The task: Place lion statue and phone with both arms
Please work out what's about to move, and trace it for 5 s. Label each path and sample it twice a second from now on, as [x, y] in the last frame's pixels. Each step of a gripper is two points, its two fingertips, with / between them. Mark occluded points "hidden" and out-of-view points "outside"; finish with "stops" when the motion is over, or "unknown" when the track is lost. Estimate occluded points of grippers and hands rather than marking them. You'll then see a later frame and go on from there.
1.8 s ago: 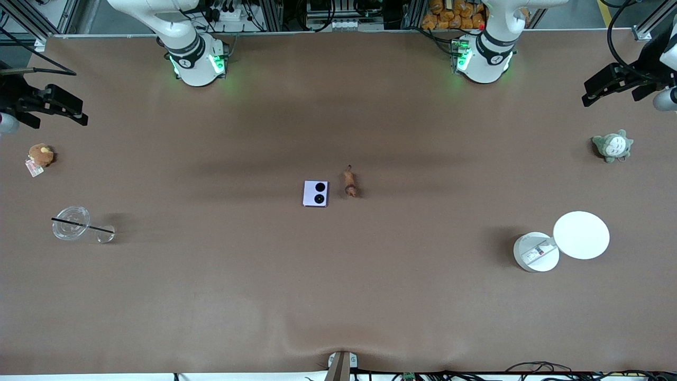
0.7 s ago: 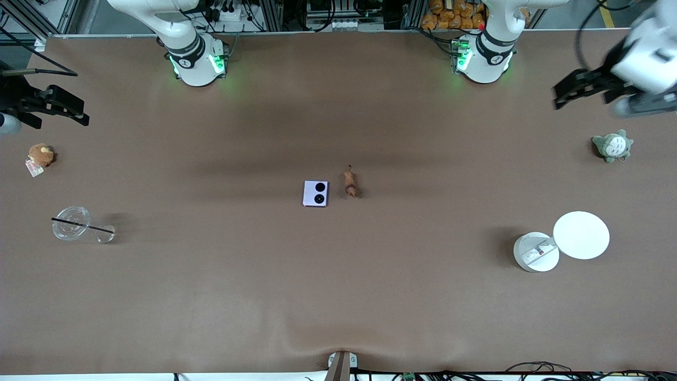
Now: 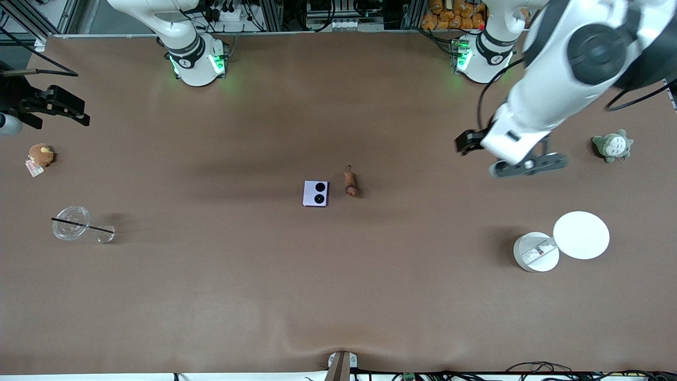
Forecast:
robot's left gripper: [463, 154]/[502, 148] [417, 173]/[452, 166] [386, 183]/[419, 173] [369, 192]/[400, 181] [356, 194]/[386, 183] [349, 195]/[377, 185] [340, 196]/[366, 188] [339, 197]/[362, 190] [343, 193]/[357, 190] [352, 202]/[363, 200] [384, 228]/[396, 226]
robot's right gripper: [44, 125]/[87, 122] [44, 125]/[87, 122] [46, 125]/[89, 122] [51, 128]/[94, 124] [70, 137]/[112, 132] [68, 137]/[109, 132] [67, 137]/[109, 132] [70, 136]/[112, 131] [84, 133]/[125, 131] [95, 132]/[134, 130] [161, 137]/[199, 135]

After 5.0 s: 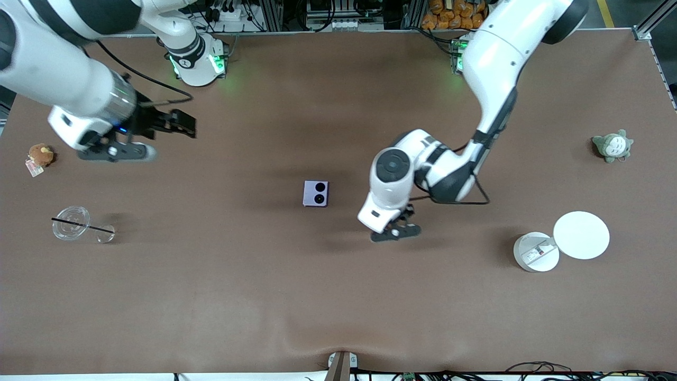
lavender folded phone: [315, 194] [315, 194] [315, 194] [315, 194] [315, 194] [315, 194] [315, 194] [315, 194] [276, 205] [226, 220] [176, 234]
robot's left gripper: [381, 225]/[392, 223] [418, 244]/[430, 243] [466, 258]/[478, 257] [481, 255]/[493, 255] [487, 255]/[499, 254] [491, 255]/[503, 255] [487, 255]/[519, 254] [497, 239]/[533, 238] [514, 214]/[554, 211] [522, 189]/[566, 186] [532, 176]/[578, 172]
robot's right gripper: [155, 135]/[193, 133] [221, 159]/[256, 155] [275, 180]/[306, 177] [300, 191]/[328, 189] [301, 194]/[328, 193] [303, 193]/[329, 192] [302, 193]/[329, 192] [304, 193]/[327, 192] [285, 201]/[308, 203] [219, 228]/[244, 231] [164, 232]/[187, 235]

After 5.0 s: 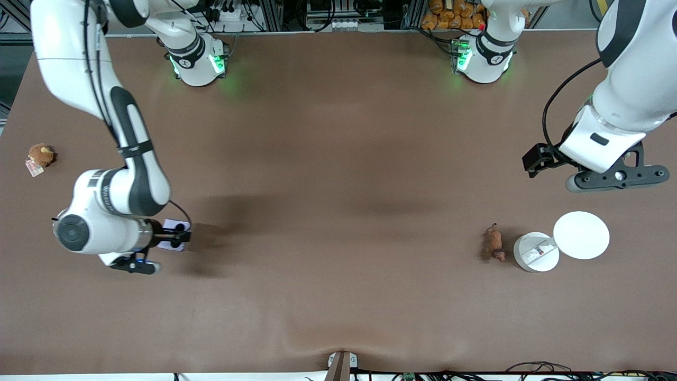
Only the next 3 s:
lavender folded phone: [173, 235] [155, 232] [147, 230] stops
robot's left gripper: [533, 176]/[579, 171] [535, 163]/[583, 159] [547, 142]/[595, 137] [574, 120]/[623, 118] [571, 109]/[619, 106] [567, 110]/[614, 108] [565, 108]/[611, 106]
robot's right gripper: [162, 232]/[185, 235] [136, 229]/[158, 230] [137, 228]/[159, 228] [133, 230]/[158, 231] [113, 231]/[142, 229] [69, 201]/[105, 196] [16, 141]/[61, 135]

